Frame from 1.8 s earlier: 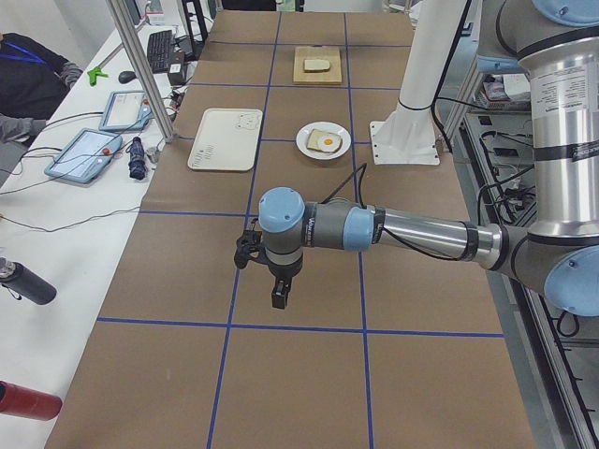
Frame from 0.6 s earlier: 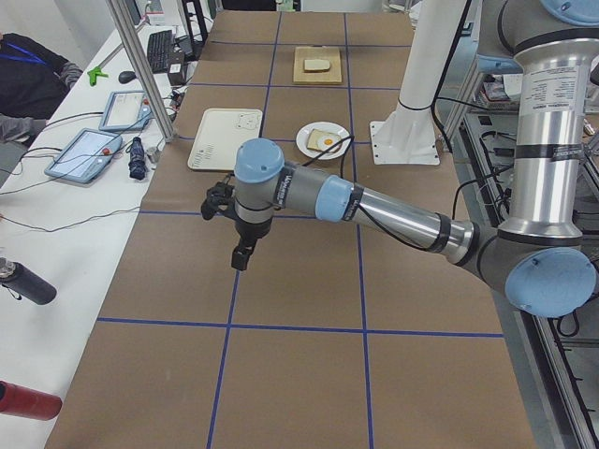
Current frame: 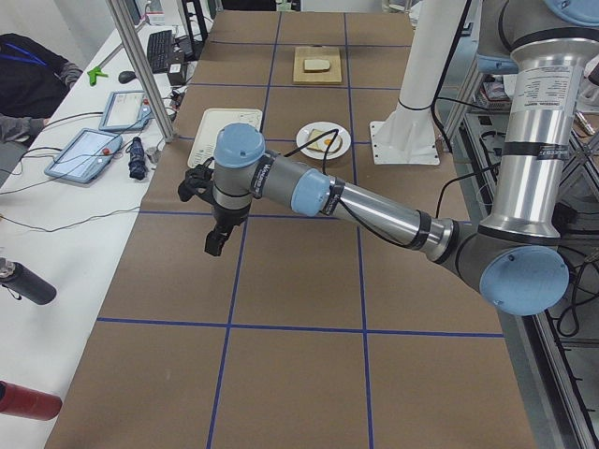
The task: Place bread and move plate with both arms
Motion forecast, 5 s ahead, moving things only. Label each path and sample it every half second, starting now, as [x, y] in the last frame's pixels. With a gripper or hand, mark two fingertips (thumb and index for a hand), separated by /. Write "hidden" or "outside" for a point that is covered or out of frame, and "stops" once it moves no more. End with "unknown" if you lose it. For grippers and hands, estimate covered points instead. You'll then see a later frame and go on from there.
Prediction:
plain bread slice: [316, 65] [316, 65] [316, 65] [316, 65] [317, 65] [318, 65] [319, 65] [316, 54] [312, 42] [307, 64] [302, 86]
robot's right gripper: [295, 12]/[291, 5] [299, 31]/[299, 26] [304, 54]/[304, 49] [306, 62]/[306, 59] [307, 64]/[307, 62] [308, 64]/[308, 64] [309, 62]/[309, 62] [308, 47]/[308, 47] [303, 35]/[303, 35] [286, 41]/[286, 41] [285, 69]/[285, 69]

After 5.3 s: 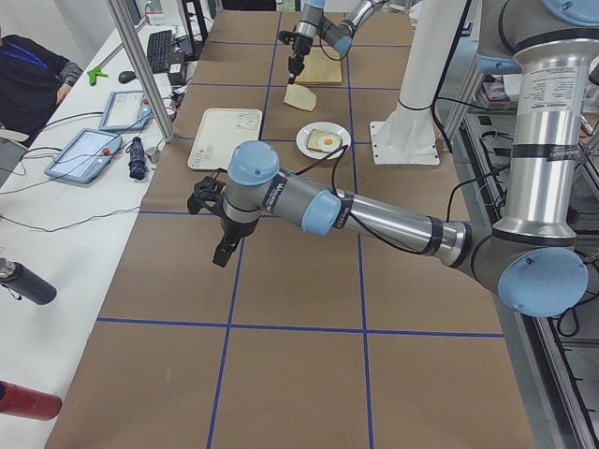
plain bread slice: [299, 97] [308, 109] [317, 121] [326, 133] stops
human hand on the left: outside outside outside outside outside outside outside outside outside [44, 122]/[50, 124] [51, 103]/[57, 105]
human hand on the right: [58, 95]/[57, 105] [57, 93]/[54, 102] [55, 90]/[51, 99] [53, 88]/[48, 96] outside outside outside outside outside outside outside
robot's left gripper: [223, 262]/[240, 234] [223, 266]/[239, 237] [223, 266]/[239, 238] [223, 267]/[239, 238] [223, 267]/[240, 238] [223, 266]/[240, 238] [221, 238]/[238, 212] [246, 202]/[255, 176] [278, 184]/[282, 158] [304, 171]/[305, 147] [320, 166]/[320, 145]
robot's right gripper: [291, 84]/[292, 84] [310, 108]/[310, 108] [316, 120]/[317, 120] [317, 123]/[317, 123] [316, 125]/[317, 124] [299, 106]/[304, 103] [275, 68]/[279, 61] [276, 36]/[275, 26] [294, 13]/[291, 5] [306, 8]/[303, 0] [307, 8]/[304, 0]

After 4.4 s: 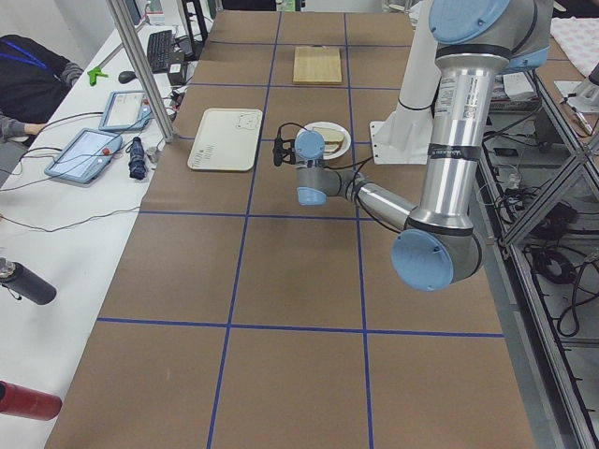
plain bread slice: [327, 136] [327, 136] [327, 136] [326, 135] [326, 133] [326, 131] [323, 124] [316, 110] [282, 114] [243, 122] [216, 127]
white round plate: [323, 140] [323, 140] [323, 140] [323, 140] [323, 138] [323, 136] [320, 129] [312, 116] [280, 120] [241, 128] [215, 134]
bread slice with fried egg: [324, 141] [324, 141] [324, 141] [324, 141] [324, 139] [324, 137] [321, 130] [314, 117] [281, 120] [243, 128] [217, 134]
green-handled reacher tool: [114, 54] [114, 54] [114, 54] [113, 53] [110, 51] [101, 45] [78, 40] [43, 43] [42, 41] [49, 38] [54, 36]
human hand on the left: [43, 125]/[49, 127] [50, 105]/[56, 108] [57, 86]/[63, 89] [66, 73]/[72, 77] [77, 67]/[83, 73] [75, 62]/[81, 68] [59, 63]/[66, 68] [40, 70]/[48, 75] [39, 88]/[47, 91] [43, 107]/[49, 110] [45, 121]/[51, 123]
human hand on the right: outside outside [53, 20]/[50, 14] [50, 26]/[45, 20] [42, 37]/[36, 33] [37, 37]/[30, 31] [33, 34]/[27, 27] [29, 40]/[22, 36] stops
robot's left gripper: [301, 173]/[302, 149] [319, 166]/[319, 145] [323, 164]/[323, 148] [327, 162]/[326, 151] [329, 159]/[329, 150] [329, 155]/[329, 154] [330, 144]/[330, 143] [325, 130]/[324, 129] [297, 122]/[297, 121] [252, 131]/[252, 129] [234, 138]/[233, 137]

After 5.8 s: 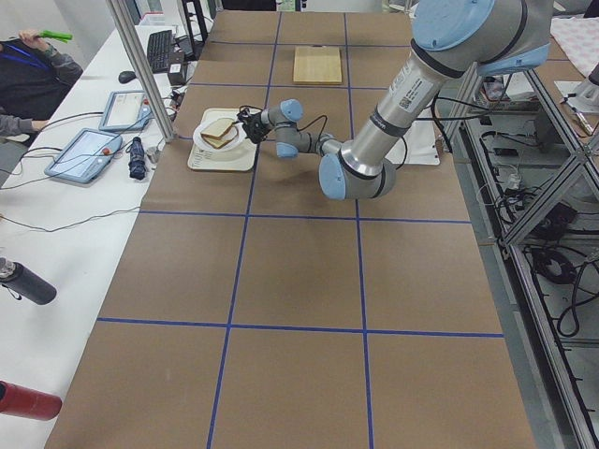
green-handled reacher tool: [54, 36] [51, 41] [47, 46] [39, 49] [23, 45] [32, 45] [28, 44] stops
human hand on the left: [45, 121]/[51, 123] [45, 121]/[51, 123] [45, 121]/[51, 123] [40, 112]/[46, 115] [25, 80]/[33, 85] [39, 77]/[47, 83] [40, 75]/[49, 80] [38, 74]/[47, 78] [38, 76]/[47, 80] stops
human hand on the right: [27, 37]/[20, 34] [25, 40]/[17, 36] [22, 42]/[14, 38] [20, 45]/[12, 40] [20, 47]/[13, 41] [30, 45]/[24, 38] [23, 42]/[16, 33] [11, 38]/[2, 29] [14, 41]/[5, 34] [16, 44]/[7, 40] [17, 46]/[8, 43]
robot's left gripper: [246, 137]/[237, 124] [260, 133]/[251, 113] [275, 126]/[272, 106] [267, 153]/[274, 138] [233, 205]/[248, 190] [229, 271]/[247, 248] [273, 330]/[283, 297] [288, 344]/[295, 308] [292, 346]/[299, 310] [297, 348]/[303, 312] [298, 348]/[304, 312]

